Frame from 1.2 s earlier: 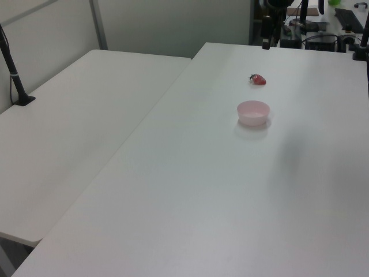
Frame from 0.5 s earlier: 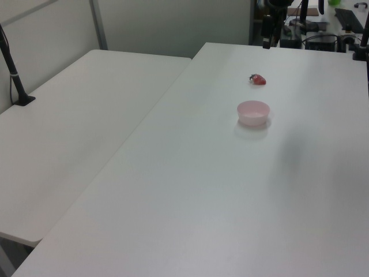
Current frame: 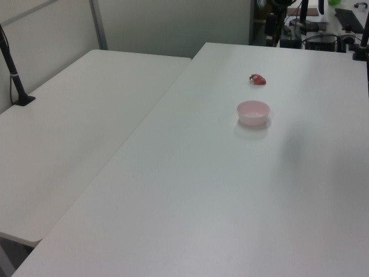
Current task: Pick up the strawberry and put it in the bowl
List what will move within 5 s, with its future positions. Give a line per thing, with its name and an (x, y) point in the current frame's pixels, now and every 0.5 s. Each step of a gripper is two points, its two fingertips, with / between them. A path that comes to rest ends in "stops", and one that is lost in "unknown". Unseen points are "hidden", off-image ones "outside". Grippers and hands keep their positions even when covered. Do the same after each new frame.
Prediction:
red strawberry: (258, 80) (258, 80) (258, 80) (258, 80) (257, 80) (254, 80) (250, 77) (254, 88) (254, 105) (251, 116) (251, 118)
gripper: (278, 35)/(270, 46) (281, 26)/(274, 37) (273, 49)/(264, 59) (267, 66)/(258, 77) (262, 76)/(252, 86) (257, 81)/(252, 85) (247, 80)/(244, 83) (256, 97)/(255, 100) (257, 107)/(255, 112) (257, 97)/(249, 109) (274, 47)/(264, 58)

